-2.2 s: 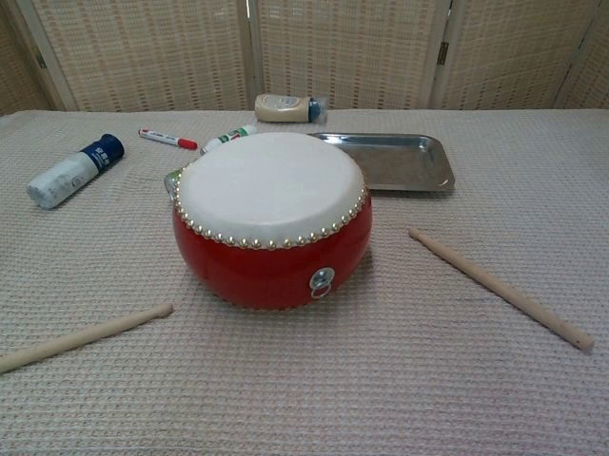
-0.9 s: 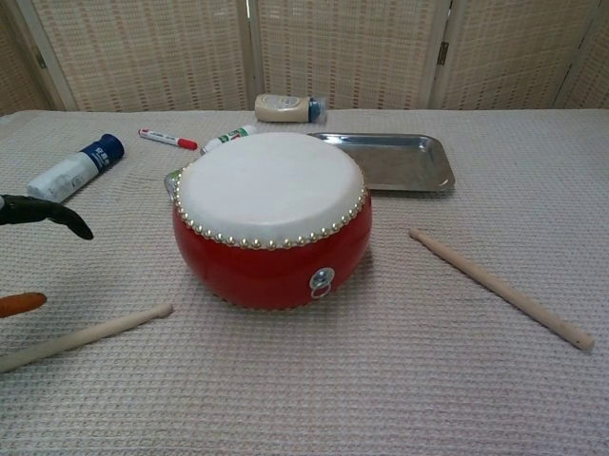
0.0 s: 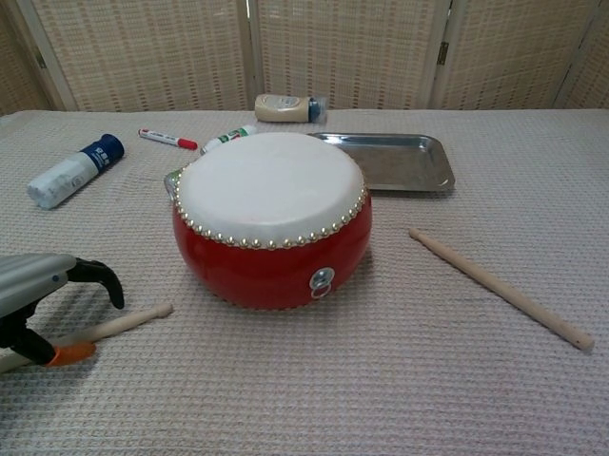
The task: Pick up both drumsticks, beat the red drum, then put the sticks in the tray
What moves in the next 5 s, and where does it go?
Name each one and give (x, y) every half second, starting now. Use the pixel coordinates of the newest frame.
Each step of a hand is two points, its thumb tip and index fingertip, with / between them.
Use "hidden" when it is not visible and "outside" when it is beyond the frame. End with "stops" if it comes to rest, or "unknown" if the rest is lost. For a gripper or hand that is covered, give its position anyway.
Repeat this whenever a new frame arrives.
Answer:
wooden drumstick: (82, 337) (82, 336) (82, 332) (55, 264) (31, 212) (11, 211) (8, 251) (9, 266) (6, 268) (5, 258) (6, 259)
left robot hand: (93, 350)/(120, 306) (103, 342)/(116, 317) (106, 338)/(118, 317) (70, 258)/(83, 248) (13, 178)/(25, 162) (0, 171)/(9, 158) (0, 162)/(0, 143) (0, 180)/(3, 192) (15, 199)/(19, 218) (36, 211)/(31, 228) (45, 223)/(35, 228)

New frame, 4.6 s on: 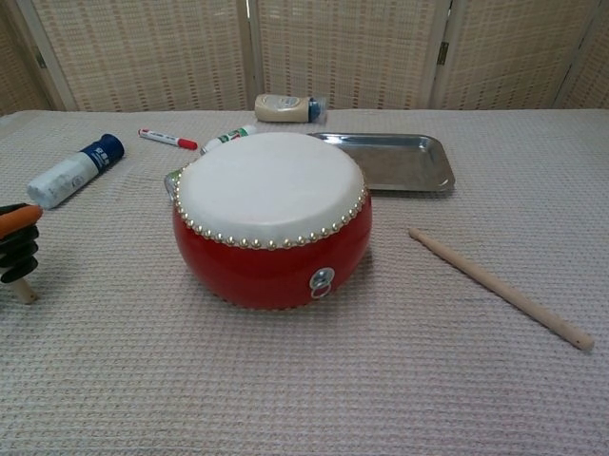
wooden drumstick: (5, 256) (6, 260) (4, 268) (2, 277) (2, 287) hidden hidden hidden (5, 123) (6, 134) (6, 141)
wooden drumstick: (500, 287) (500, 287) (500, 287) (500, 287) (500, 287) (500, 287) (500, 287) (500, 287) (500, 286) (506, 275) (509, 268)
left robot hand: (40, 211)/(34, 229) (47, 226)/(36, 228) (47, 233)/(35, 229) (37, 227)/(25, 225) (41, 235)/(16, 232) (26, 229)/(7, 224) outside outside outside outside outside
right robot hand: outside outside outside outside outside outside outside outside (530, 322)/(498, 241) (512, 281)/(489, 226) (488, 259)/(474, 226)

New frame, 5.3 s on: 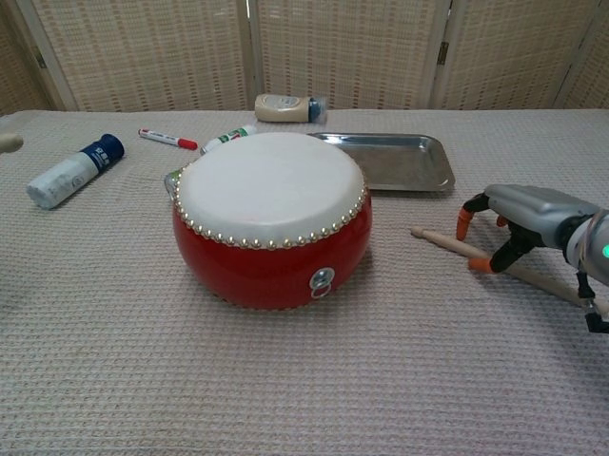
wooden drumstick: (6, 143) (6, 145) (4, 142) (3, 138) (7, 152) (9, 161) (10, 169) (11, 176) (11, 178) (12, 182) (16, 167)
wooden drumstick: (509, 268) (497, 264) (503, 227) (512, 159) (531, 172) (538, 178) (553, 186) (554, 192) (543, 191) (514, 189) (485, 162)
right robot hand: (470, 263)/(461, 237) (459, 271)/(452, 254) (477, 226)/(470, 211) (509, 139)/(503, 125) (547, 128)/(529, 118) (538, 153)/(519, 141) (525, 190)/(526, 175) (501, 214)/(515, 197) (482, 232)/(501, 219) (468, 235)/(483, 228) (462, 208)/(473, 200)

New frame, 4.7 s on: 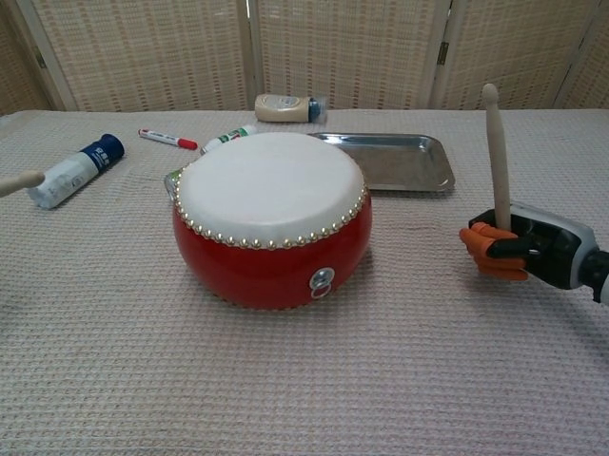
wooden drumstick: (12, 183) (19, 153) (43, 118) (100, 99) (148, 132) (147, 123) (157, 143) (154, 138) (143, 116) (145, 126) (146, 129)
wooden drumstick: (501, 186) (471, 142) (435, 120) (392, 116) (372, 70) (386, 122) (371, 94) (366, 102) (371, 121) (373, 105) (369, 109)
left robot hand: outside outside (35, 137)/(19, 130) (92, 113)/(75, 107) (131, 137)/(115, 135) (129, 131)/(113, 127) (143, 151)/(127, 147) (141, 148)/(124, 144) (132, 130)/(115, 125) (132, 138)/(116, 133) (131, 141)/(114, 136)
right robot hand: (462, 234)/(475, 227) (462, 186)/(472, 176) (451, 156)/(457, 145) (418, 143)/(421, 132) (399, 104)/(402, 92) (414, 142)/(415, 132) (398, 112)/(400, 101) (392, 121)/(395, 109) (397, 138)/(399, 127) (399, 122)/(401, 111) (394, 126)/(396, 115)

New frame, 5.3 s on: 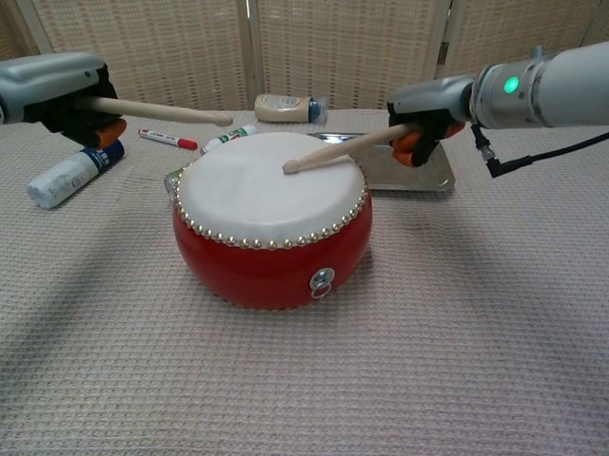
wooden drumstick: (139, 109) (152, 147) (148, 134) (145, 117) (150, 158) (103, 69) (81, 66) (64, 66) (59, 67) (63, 65) (94, 66)
wooden drumstick: (370, 140) (373, 100) (368, 120) (383, 131) (369, 87) (376, 139) (407, 109) (392, 120) (374, 144) (370, 171) (372, 175)
left robot hand: (124, 123)/(107, 119) (140, 155)/(123, 150) (136, 146)/(120, 142) (130, 130)/(114, 125) (139, 168)/(123, 164) (93, 91)/(76, 86) (71, 88)/(54, 83) (52, 91)/(34, 84) (47, 92)/(29, 85) (53, 90)/(35, 84) (82, 87)/(64, 81)
right robot hand: (395, 154)/(397, 143) (398, 118)/(401, 108) (394, 137)/(396, 127) (408, 147)/(410, 136) (394, 109)/(398, 98) (399, 154)/(402, 144) (429, 127)/(431, 118) (418, 137)/(420, 128) (400, 156)/(395, 134) (398, 162)/(379, 115) (403, 135)/(375, 86)

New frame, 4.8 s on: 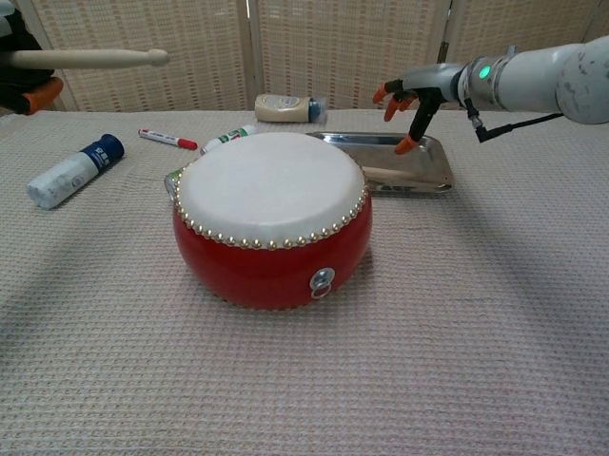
wooden drumstick: (70, 59) (140, 81) (209, 86) (247, 96) (257, 106) (262, 110) (266, 102) (263, 97) (274, 93) (342, 69) (417, 94)
left robot hand: (61, 83)/(43, 77) (124, 95)/(105, 90) (184, 98)/(168, 94) (209, 104)/(195, 99) (220, 111)/(206, 106) (227, 113)/(214, 107) (230, 112)/(217, 105) (230, 126)/(235, 85) (224, 136)/(257, 44) (188, 125)/(217, 36) (140, 105)/(161, 10)
right robot hand: (397, 151)/(375, 101) (415, 103)/(375, 57) (380, 127)/(342, 86) (318, 152)/(296, 119) (280, 146)/(275, 115) (262, 135)/(265, 108) (260, 123)/(267, 98) (267, 113)/(274, 90) (285, 106)/(292, 85) (354, 83)/(361, 61) (427, 104)/(433, 86)

